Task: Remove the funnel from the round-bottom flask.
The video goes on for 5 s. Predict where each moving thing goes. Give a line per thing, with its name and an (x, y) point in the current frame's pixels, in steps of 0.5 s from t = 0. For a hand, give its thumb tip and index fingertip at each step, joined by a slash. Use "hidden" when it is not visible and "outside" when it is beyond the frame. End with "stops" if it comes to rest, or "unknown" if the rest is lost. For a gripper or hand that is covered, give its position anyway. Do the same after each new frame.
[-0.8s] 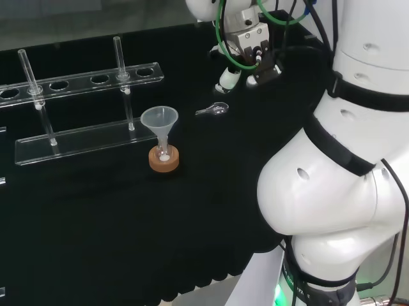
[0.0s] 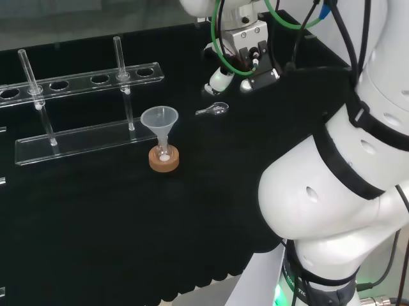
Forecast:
five-fingered robot hand: (204, 94)/(240, 91) (183, 106)/(220, 98) (162, 117)/(199, 106) (145, 127)/(183, 112) (144, 131)/(180, 114) (144, 135)/(178, 116) (154, 139)/(179, 119) (153, 140)/(177, 120) (154, 142)/(178, 122) (160, 143)/(182, 124) (161, 144)/(184, 125)

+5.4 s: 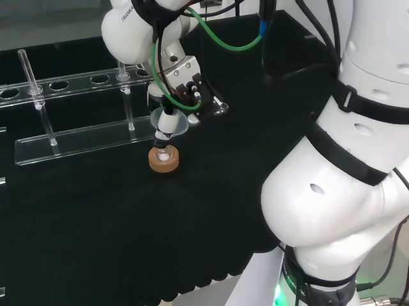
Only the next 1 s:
translucent plastic funnel: (168, 126) (169, 122) (168, 113)
five-fingered robot hand: (159, 145)/(185, 126) (161, 141)/(185, 121) (161, 132)/(182, 111)

